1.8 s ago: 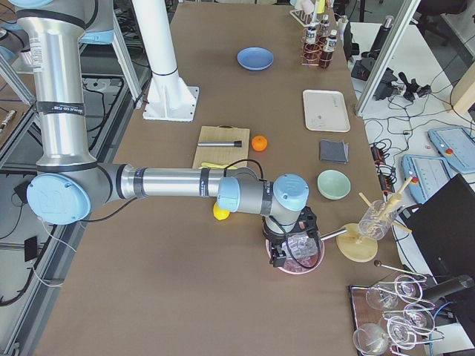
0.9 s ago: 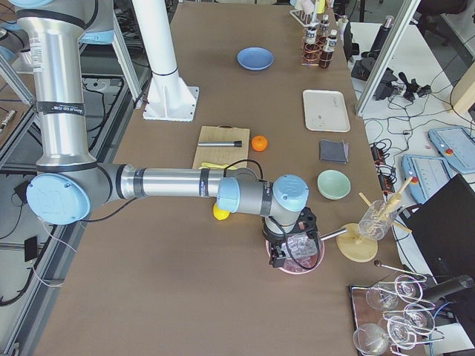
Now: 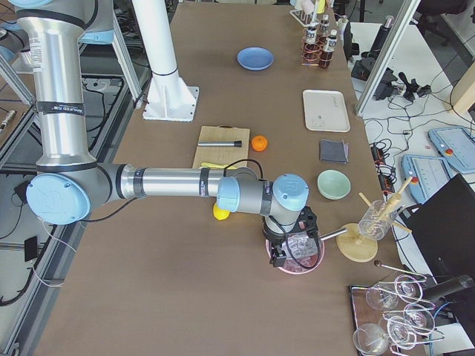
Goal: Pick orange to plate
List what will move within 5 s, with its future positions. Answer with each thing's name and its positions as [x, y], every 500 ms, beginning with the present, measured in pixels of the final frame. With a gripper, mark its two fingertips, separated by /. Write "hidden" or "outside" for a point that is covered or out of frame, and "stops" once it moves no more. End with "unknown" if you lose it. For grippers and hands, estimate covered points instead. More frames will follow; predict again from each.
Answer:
blue plate: [255, 59] [255, 59] [255, 59] [255, 59] [255, 59] [255, 59] [255, 59] [255, 59] [255, 59] [262, 66] [270, 73]
right gripper: [278, 267]/[276, 259] [278, 267]/[276, 259] [278, 266]/[276, 258] [280, 255]/[278, 247] [282, 245]/[280, 237] [281, 219]/[279, 212] [278, 192]/[276, 186] [275, 169]/[273, 164] [271, 160]/[270, 155] [267, 155]/[265, 149] [262, 149]/[261, 143]
left gripper: outside outside outside outside outside [261, 29]/[261, 26] [261, 37]/[261, 34] [260, 52]/[260, 49] [260, 53]/[259, 50] [264, 57]/[263, 55] [268, 62]/[268, 60]

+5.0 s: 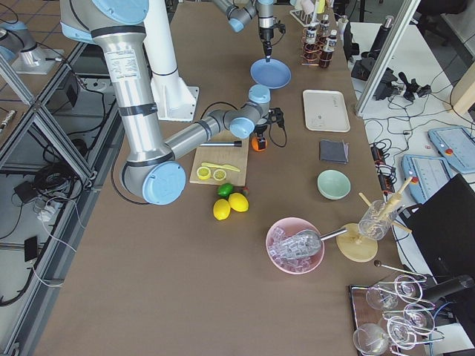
blue plate: [270, 73] [260, 87] [250, 99] [250, 101] stops
orange fruit: [259, 143] [259, 144] [259, 143] [256, 125] [252, 107] [249, 97] [249, 99] stops
right gripper: [262, 149]/[260, 142] [262, 149]/[260, 142] [261, 147]/[259, 140] [256, 129]/[256, 122] [252, 111]/[252, 105] [250, 101]/[250, 95] [251, 103]/[251, 98] [253, 105]/[253, 100] [264, 143]/[263, 137] [275, 183]/[274, 176] [282, 217]/[281, 209]
left gripper: [268, 62]/[268, 60] [257, 76]/[257, 74] [249, 87]/[249, 85] [256, 76]/[256, 74] [264, 66]/[264, 63] [269, 59]/[269, 56] [270, 57]/[270, 54] [272, 55]/[272, 52] outside outside outside

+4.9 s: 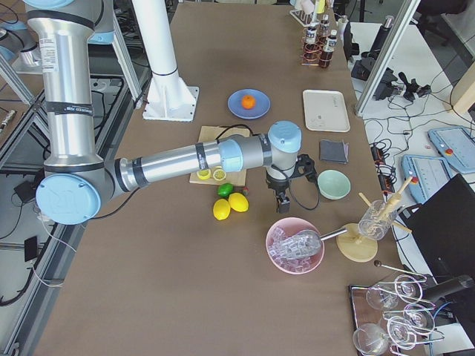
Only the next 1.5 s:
right gripper: [284, 213]/[282, 205] [279, 228]/[278, 220] [275, 243]/[273, 235] [272, 254]/[270, 245]

